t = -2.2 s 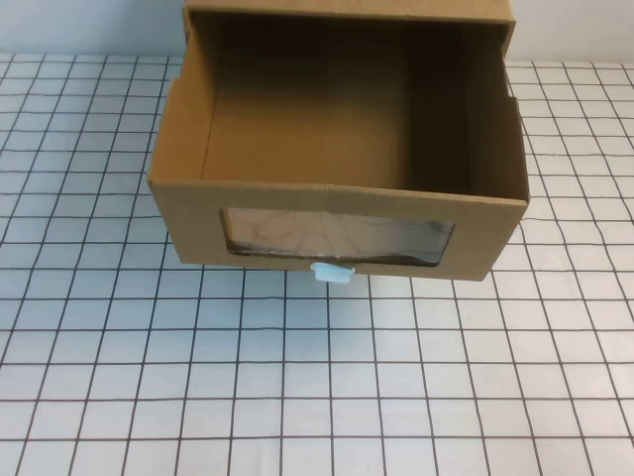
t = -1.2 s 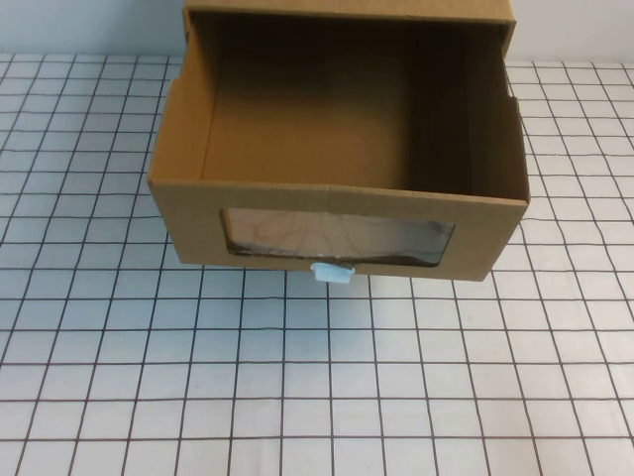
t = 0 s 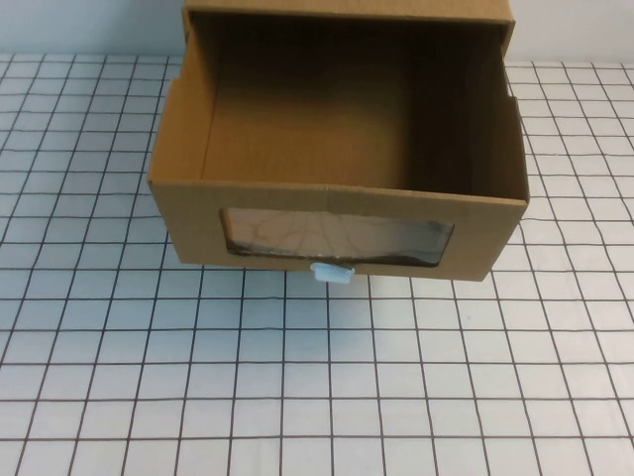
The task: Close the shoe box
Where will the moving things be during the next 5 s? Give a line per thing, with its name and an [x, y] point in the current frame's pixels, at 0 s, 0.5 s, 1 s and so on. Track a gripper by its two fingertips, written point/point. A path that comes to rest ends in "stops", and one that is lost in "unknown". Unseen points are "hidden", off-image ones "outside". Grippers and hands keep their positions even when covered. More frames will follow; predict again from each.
brown cardboard shoe box drawer: [340, 144] [340, 144] [340, 144] [340, 144] [340, 144] [340, 144] [344, 136] [344, 118] [347, 117] [351, 118] [355, 88]
robot's right gripper: outside outside outside [507, 73]/[507, 73] [294, 314]/[294, 314] [274, 299]/[274, 299] [296, 227]/[296, 227] [297, 177]/[297, 177] [309, 232]/[309, 232] [342, 238]/[342, 238] [357, 158]/[357, 158]

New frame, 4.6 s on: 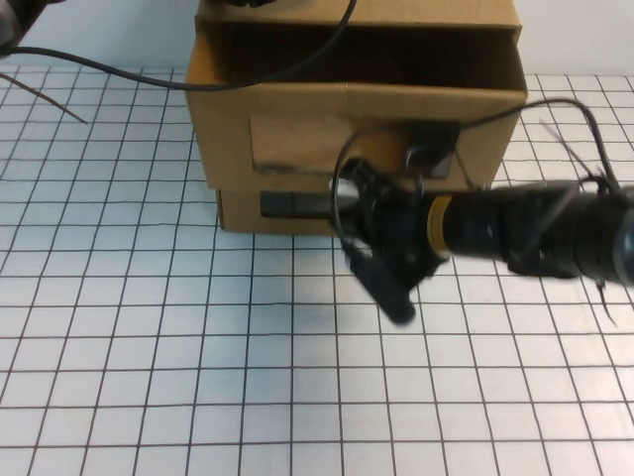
brown cardboard shoe box drawer: [355, 105] [355, 84] [354, 82] [353, 78] [352, 81] [352, 80] [353, 74] [352, 71] [351, 67] stops
robot's left gripper: outside outside outside outside outside outside outside outside outside outside [28, 204]/[28, 204]
robot's right gripper: [354, 204]/[354, 204] [354, 159]/[354, 159] [343, 136]/[343, 135] [347, 154]/[347, 154] [371, 110]/[371, 110] [370, 99]/[370, 99] [387, 93]/[387, 93] outside outside outside outside

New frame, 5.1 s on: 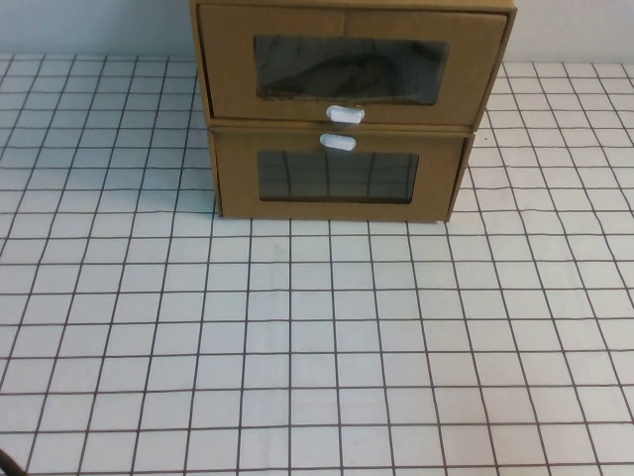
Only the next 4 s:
robot's left gripper: [40, 263]/[40, 263] [94, 371]/[94, 371] [105, 408]/[105, 408] outside outside outside stops

